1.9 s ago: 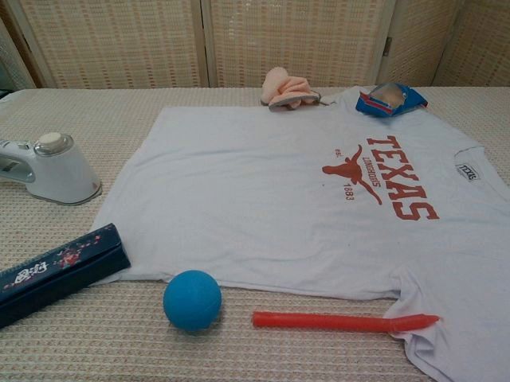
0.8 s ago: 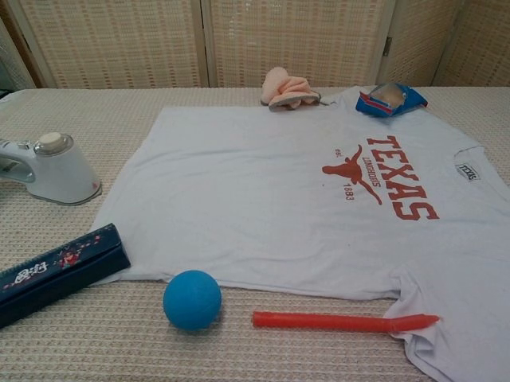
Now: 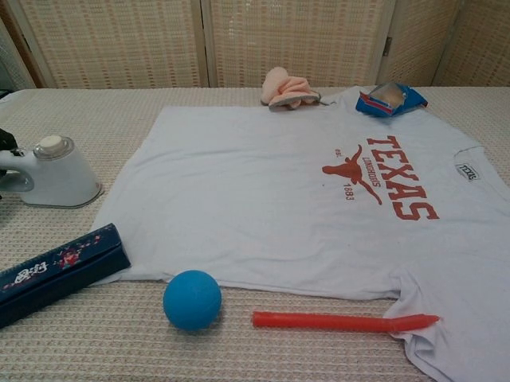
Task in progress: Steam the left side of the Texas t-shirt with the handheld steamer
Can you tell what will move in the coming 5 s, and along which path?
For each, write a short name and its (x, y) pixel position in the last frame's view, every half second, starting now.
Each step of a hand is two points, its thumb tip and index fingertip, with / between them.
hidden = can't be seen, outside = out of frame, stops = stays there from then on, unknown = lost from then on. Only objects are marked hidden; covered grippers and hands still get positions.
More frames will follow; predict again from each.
white handheld steamer: (46, 174) (44, 178) (44, 177) (53, 173) (90, 138) (172, 173) (211, 187) (155, 154) (123, 129) (178, 160) (167, 167)
left robot hand: (2, 178)/(16, 151) (2, 189)/(10, 156) (14, 181)/(14, 155) (24, 176)/(23, 150) (63, 142)/(58, 111) (148, 171)/(149, 139) (190, 182)/(193, 150) (135, 153)/(133, 126) (102, 134)/(93, 106) (158, 162)/(152, 133) (141, 168)/(142, 141)

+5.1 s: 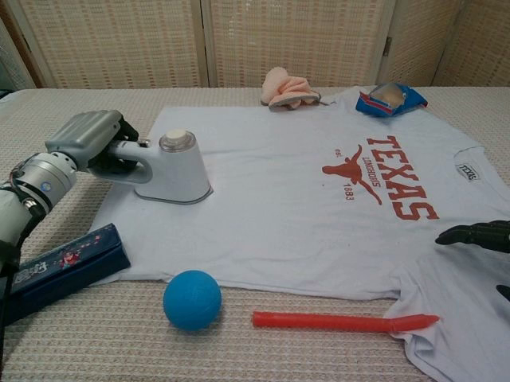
white handheld steamer: (160, 167) (95, 147) (140, 150) (202, 179) (171, 162) (146, 166) (163, 187) (180, 217) (120, 131) (35, 146) (32, 158)
left robot hand: (132, 167)/(135, 141) (70, 149)/(66, 121) (115, 152)/(110, 124) (177, 173)/(175, 144) (145, 157)/(144, 131) (120, 166)/(119, 140) (135, 185)/(138, 156) (148, 208)/(157, 176) (92, 129)/(90, 99) (10, 146)/(6, 119) (2, 160)/(5, 112)
right robot hand: (497, 286)/(437, 241) (493, 285)/(433, 240) (499, 284)/(438, 238) (505, 283)/(444, 237) (502, 286)/(441, 239) (498, 285)/(438, 239) (502, 285)/(441, 238) (503, 284)/(441, 237) (508, 256)/(460, 210) (508, 235)/(472, 188) (508, 228)/(480, 184)

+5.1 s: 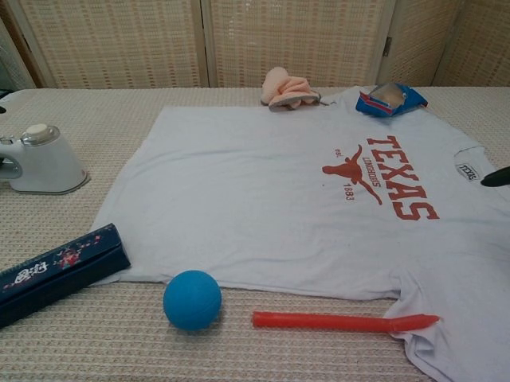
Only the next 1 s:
right robot hand: (508, 227)/(481, 183) (508, 217)/(488, 173) outside

